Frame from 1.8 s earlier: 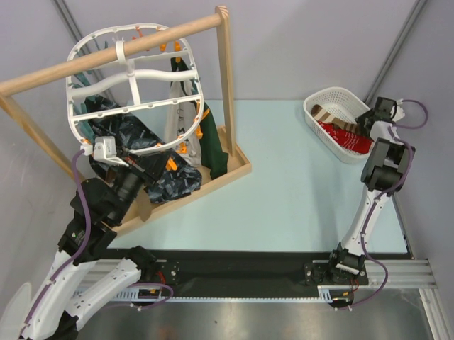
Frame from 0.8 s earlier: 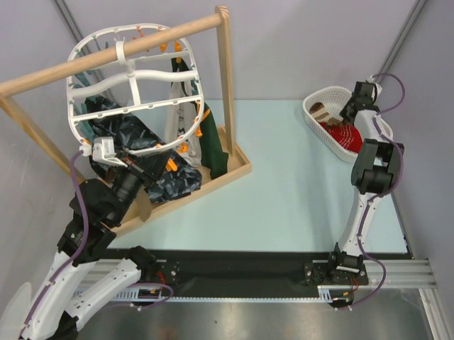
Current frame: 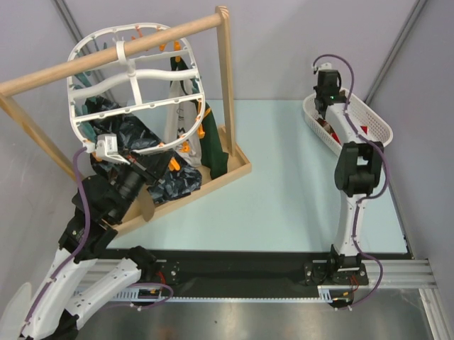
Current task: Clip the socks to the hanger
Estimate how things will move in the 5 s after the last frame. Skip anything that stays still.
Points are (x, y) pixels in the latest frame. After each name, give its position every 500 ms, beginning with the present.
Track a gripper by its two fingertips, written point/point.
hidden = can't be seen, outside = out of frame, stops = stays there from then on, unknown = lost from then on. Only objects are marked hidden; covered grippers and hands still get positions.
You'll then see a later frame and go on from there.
brown striped sock: (331, 115) (333, 125) (333, 129) (333, 129) (333, 128) (333, 127) (332, 126) (332, 110) (285, 119) (207, 200) (204, 185)
robot's right gripper: (336, 102)/(336, 102) (336, 126)/(343, 126) (343, 114)/(350, 120) (350, 122)/(353, 127) (347, 125)/(350, 130) (345, 123)/(347, 126) (343, 122)/(344, 124) (345, 106)/(345, 106) (288, 85)/(288, 85) (207, 166)/(207, 166) (190, 172)/(190, 172)

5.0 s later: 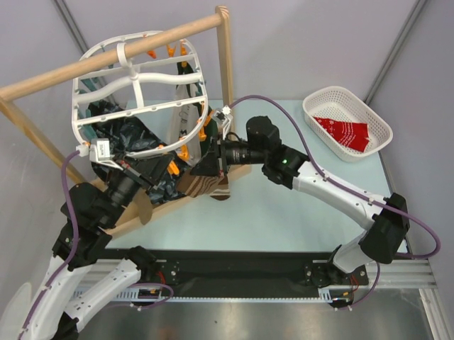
brown striped sock: (204, 185) (199, 193) (194, 188) (198, 186) (192, 186) (180, 192) (162, 198) (124, 201) (132, 194) (158, 184) (183, 174)
white round clip hanger: (139, 94) (140, 95) (140, 95) (140, 95) (138, 93) (132, 92) (130, 94) (129, 89) (131, 90) (134, 93) (137, 96)
orange clip: (172, 167) (172, 167) (174, 167) (174, 167) (166, 156) (156, 160) (140, 164) (112, 163) (122, 160) (145, 157) (169, 154)
orange clip: (183, 152) (184, 151) (186, 149) (185, 149) (183, 147) (176, 149) (164, 154) (134, 157) (143, 153) (167, 148) (190, 143)
robot's left gripper: (170, 154)/(170, 154) (170, 153)/(171, 153) (171, 154)/(172, 154) (171, 154)/(172, 154) (165, 156)/(174, 156) (151, 163)/(165, 164) (106, 189)/(117, 191) (85, 205)/(93, 205) (118, 198)/(125, 197) (155, 181)/(161, 181) (150, 177)/(157, 177)
robot's right gripper: (190, 171)/(190, 171) (188, 164)/(188, 164) (185, 162)/(185, 162) (182, 161)/(182, 161) (178, 161)/(178, 161) (170, 163)/(170, 163) (154, 176)/(154, 176) (102, 183)/(102, 183) (122, 191)/(129, 185) (179, 177)/(192, 167) (228, 136)/(242, 126)

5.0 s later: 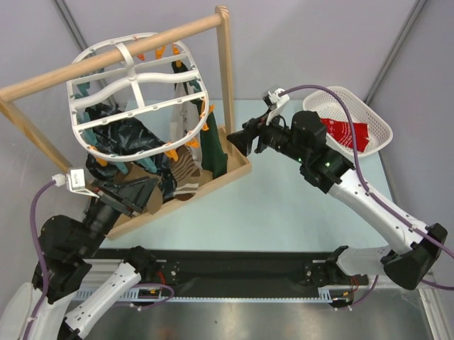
brown striped sock: (184, 174) (172, 190) (170, 188) (172, 196) (166, 194) (160, 201) (160, 193) (170, 194) stops
orange clip: (171, 154) (158, 160) (153, 161) (152, 160) (142, 160) (133, 161) (137, 164) (148, 164) stops
orange clip: (192, 142) (180, 151) (177, 154) (177, 154) (167, 157) (158, 159) (162, 161) (173, 157) (176, 156) (171, 157) (169, 158)
robot's left gripper: (149, 177)/(156, 177) (160, 178)/(165, 183) (173, 169)/(177, 174) (180, 164)/(183, 167) (181, 160)/(186, 162) (169, 162)/(175, 164) (157, 169)/(164, 171) (149, 171)/(155, 173) (148, 172)/(154, 174) (147, 173)/(153, 176) (147, 174)/(153, 178)
robot's right gripper: (227, 137)/(242, 126) (212, 142)/(219, 127) (193, 156)/(196, 139) (189, 146)/(190, 138) (181, 156)/(182, 149) (176, 162)/(178, 155) (177, 160)/(182, 150) (189, 170)/(197, 154) (183, 164)/(188, 149) (176, 161)/(179, 150) (168, 162)/(169, 156)

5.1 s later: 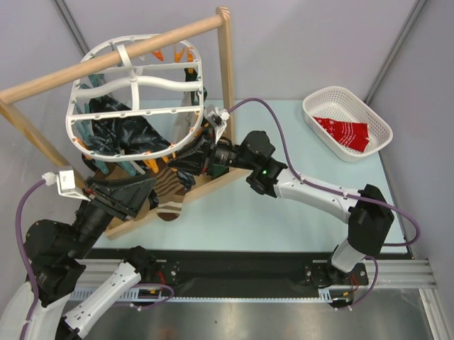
brown striped sock: (168, 192) (168, 192) (159, 188) (159, 186) (155, 193) (159, 190) (153, 193) (152, 194) (153, 194) (159, 191) (158, 191)
red patterned sock: (343, 132) (343, 132) (343, 132) (343, 132) (343, 132) (343, 132) (343, 132) (343, 132) (342, 131) (340, 130) (337, 123)
orange clip: (151, 165) (149, 162) (137, 153) (132, 148) (131, 147) (132, 146) (130, 149) stops
robot's left gripper: (147, 174)/(153, 178) (158, 168)/(164, 170) (156, 158)/(166, 156) (157, 154)/(168, 151) (164, 149)/(164, 148) (166, 148)/(166, 148) (161, 150)/(161, 150) stops
robot's right gripper: (167, 162)/(168, 159) (167, 166)/(168, 162) (163, 167)/(165, 163) (163, 161)/(165, 158) (162, 159)/(165, 155) (182, 164)/(193, 149) (326, 101)/(340, 104) (356, 113)/(367, 124) (353, 125)/(361, 134) (357, 127)/(357, 128) (355, 120)/(355, 120)

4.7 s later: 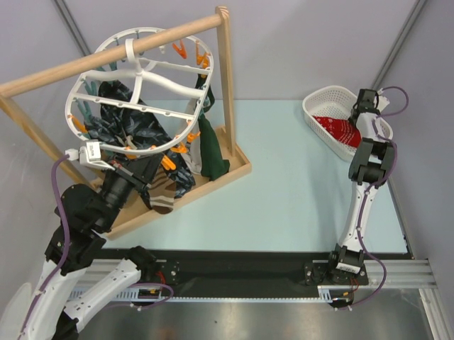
red patterned sock: (340, 130) (334, 119) (332, 116) (332, 120) (334, 124) (335, 127) (335, 126) (335, 125) (334, 125) (326, 109) (283, 122)
robot's right gripper: (357, 127)/(357, 127) (354, 107)/(354, 107) (350, 112)/(350, 112) (358, 88)/(358, 88) (339, 120)/(344, 121) (343, 118)/(355, 126) (350, 123)/(356, 133) (345, 123)/(350, 131) (347, 127)/(348, 129) (351, 105)/(351, 105) (281, 102)/(281, 102)

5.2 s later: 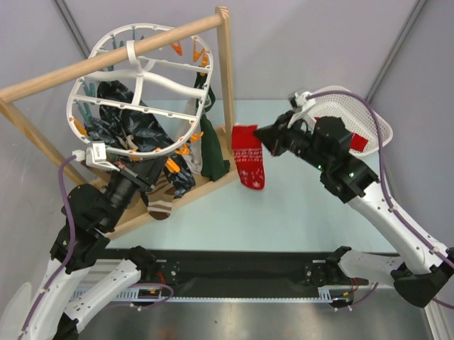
brown striped sock: (160, 194) (159, 193) (159, 194) (158, 194) (159, 194) (158, 193) (158, 191) (136, 188) (131, 186) (138, 187) (145, 193)
red patterned sock: (248, 157) (202, 195) (190, 192) (186, 184) (186, 181) (179, 182) (173, 183) (126, 202) (131, 189) (142, 177) (151, 175)
orange clip: (134, 156) (134, 156) (133, 157) (133, 157) (133, 157) (136, 158) (140, 159) (107, 154) (102, 146) (114, 152) (126, 157)
orange clip: (172, 165) (172, 165) (172, 166) (171, 166) (171, 166) (165, 164) (159, 162) (119, 166) (116, 163) (133, 159) (148, 156)
robot's left gripper: (164, 156)/(164, 156) (164, 156)/(164, 156) (164, 156)/(164, 156) (164, 157)/(164, 157) (164, 157)/(164, 157) (158, 159)/(167, 158) (134, 170)/(144, 170) (114, 193)/(118, 195) (147, 197)/(151, 196) (150, 182)/(160, 177) (151, 175)/(162, 169)
robot's right gripper: (255, 131)/(255, 131) (202, 181)/(202, 181) (186, 172)/(186, 172) (184, 168)/(184, 168) (181, 166)/(181, 166) (177, 164)/(177, 164) (171, 164)/(171, 164) (125, 176)/(125, 176) (126, 169)/(126, 169) (141, 174)/(151, 166) (198, 150)/(210, 141)

